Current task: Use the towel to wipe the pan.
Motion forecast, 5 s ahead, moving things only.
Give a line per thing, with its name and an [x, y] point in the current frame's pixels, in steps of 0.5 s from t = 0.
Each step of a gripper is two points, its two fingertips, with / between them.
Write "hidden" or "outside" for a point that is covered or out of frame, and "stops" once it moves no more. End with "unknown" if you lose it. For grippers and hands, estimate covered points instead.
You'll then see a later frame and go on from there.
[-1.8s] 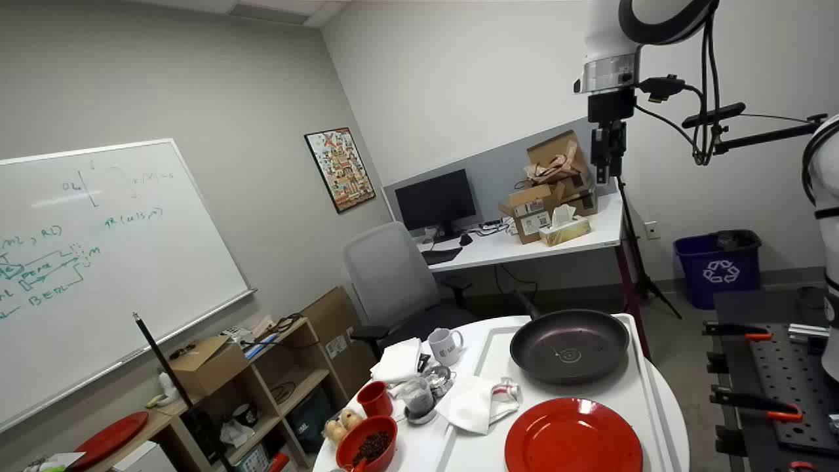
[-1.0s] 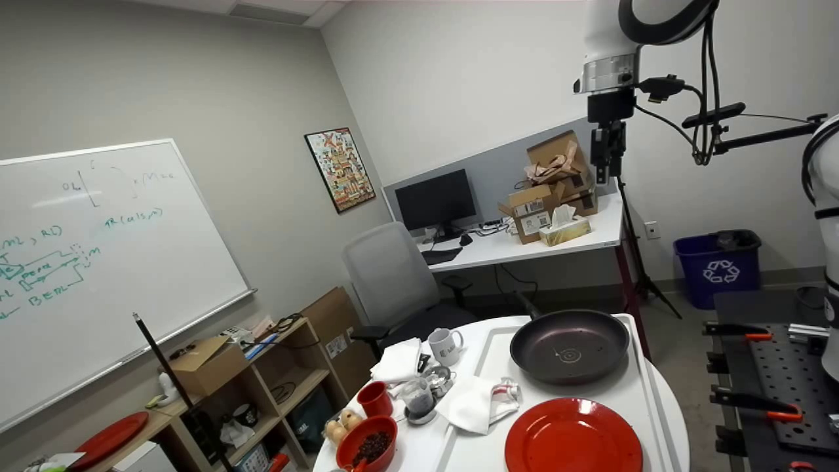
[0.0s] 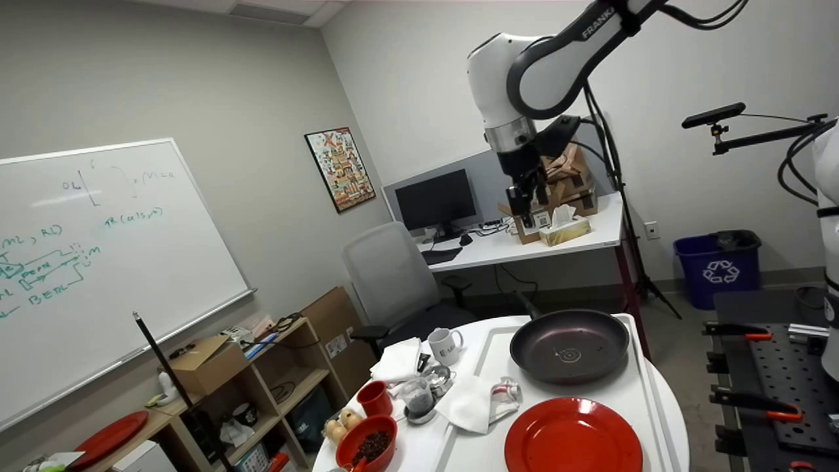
gripper: [543, 204]/[530, 226] [509, 235]/[500, 258] [495, 286]/[490, 309] [500, 301]/[498, 325] [503, 303]/[500, 327] [498, 339]/[498, 363] [487, 363]/[488, 387] [482, 382]/[484, 407] [479, 390]/[483, 413] [483, 398]/[485, 418] [482, 406]/[483, 413]

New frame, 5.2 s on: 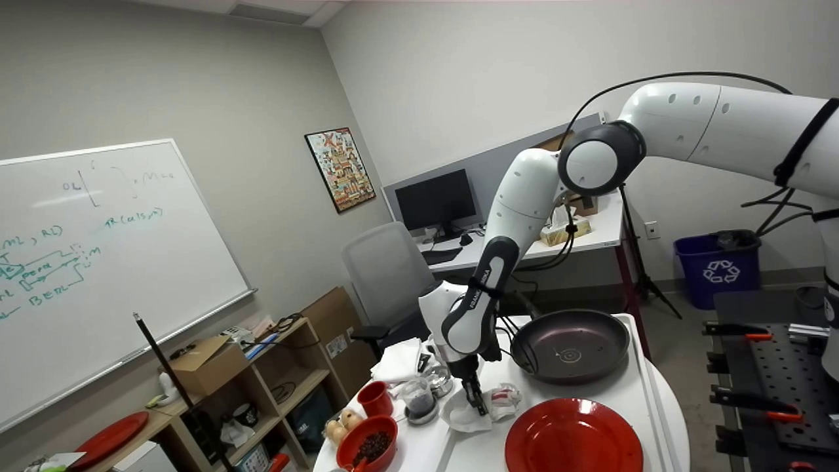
white towel with red stripes: [480, 408] [479, 382] [479, 356] [517, 337] [551, 338] [560, 357] [547, 363] [548, 373] [569, 369] [591, 363] [603, 353]
gripper: [483, 407]/[483, 412] [477, 397]/[477, 402] [476, 358]/[476, 363] [516, 337]/[515, 341] [553, 337]/[551, 341] [564, 356]/[561, 361] [545, 364]/[542, 369] [544, 377]/[542, 382] [564, 381]/[562, 385] [601, 374]/[599, 378] [613, 357]/[609, 360]

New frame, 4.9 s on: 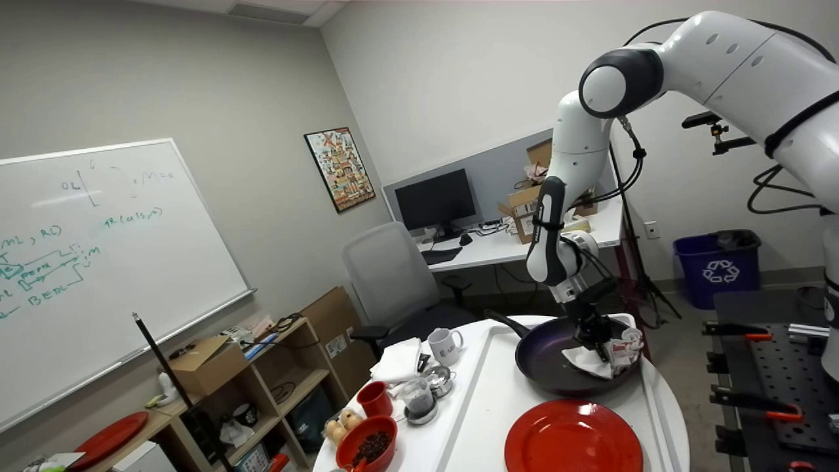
white towel with red stripes: [604, 354] [596, 350] [593, 350] [593, 349] [587, 345] [575, 343] [564, 346] [554, 350] [555, 357] [556, 357] [561, 346]
gripper: [614, 359]/[610, 362] [599, 353]/[594, 355] [595, 353]/[590, 356] [597, 353]/[592, 355] [590, 349]/[585, 352] [580, 346]/[575, 349] [565, 346]/[560, 348] [554, 352]/[550, 355] [557, 362]/[553, 365] [560, 361]/[557, 364] [565, 346]/[561, 349]

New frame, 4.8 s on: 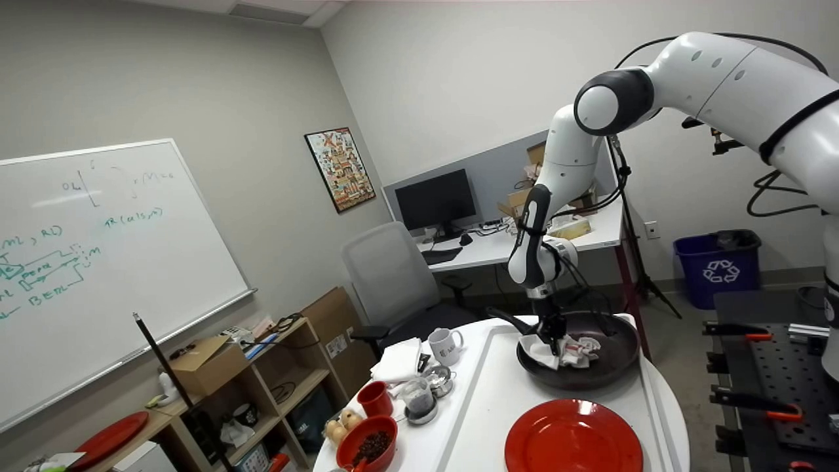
white towel with red stripes: [557, 351] [566, 338] [563, 340] [560, 343] [560, 349] [564, 358] [568, 366] [576, 366] [585, 363] [591, 357] [589, 346]
gripper: [561, 353]/[558, 356] [569, 339]/[566, 342] [572, 335]/[568, 337] [567, 340]/[563, 343] [560, 353]/[557, 356] [562, 363]/[560, 367] [568, 370]/[568, 374] [584, 376]/[585, 381] [593, 374]/[594, 379] [596, 361]/[595, 366] [592, 348]/[589, 351]

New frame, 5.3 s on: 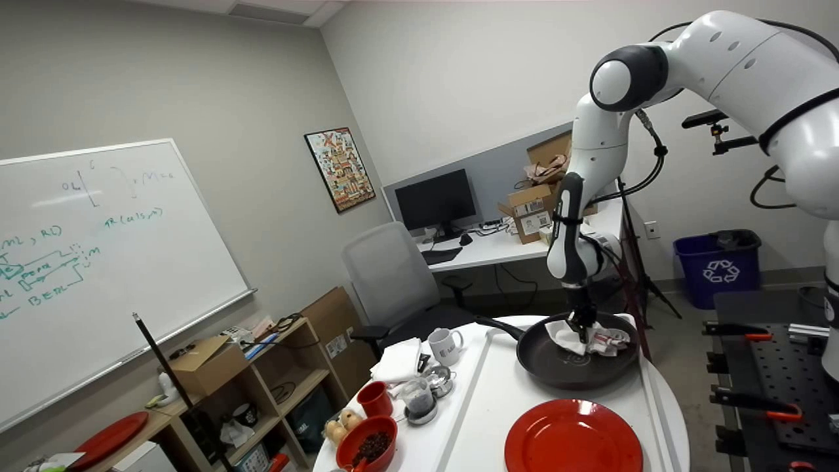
white towel with red stripes: [587, 340] [581, 333] [569, 334] [557, 337] [549, 345] [540, 355] [525, 355] [503, 359] [493, 362] [495, 376] [500, 392]
gripper: [588, 340]/[585, 343] [583, 334]/[579, 337] [572, 335]/[568, 338] [559, 339]/[555, 341] [550, 346]/[546, 349] [541, 355]/[538, 358] [523, 354]/[520, 356] [499, 358]/[496, 361] [486, 358]/[481, 361] [491, 372]/[486, 376] [500, 389]/[495, 393]

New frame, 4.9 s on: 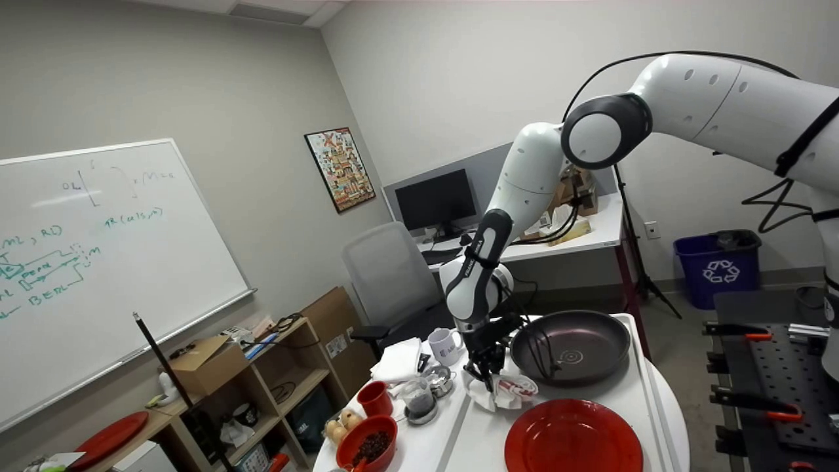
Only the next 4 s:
gripper: [499, 387]/[494, 391] [507, 402]/[502, 406] [505, 405]/[501, 410] [504, 408]/[500, 413] [506, 404]/[497, 416] [505, 395]/[489, 416] [499, 378]/[482, 399] [526, 346]/[507, 366] [566, 317]/[547, 338]

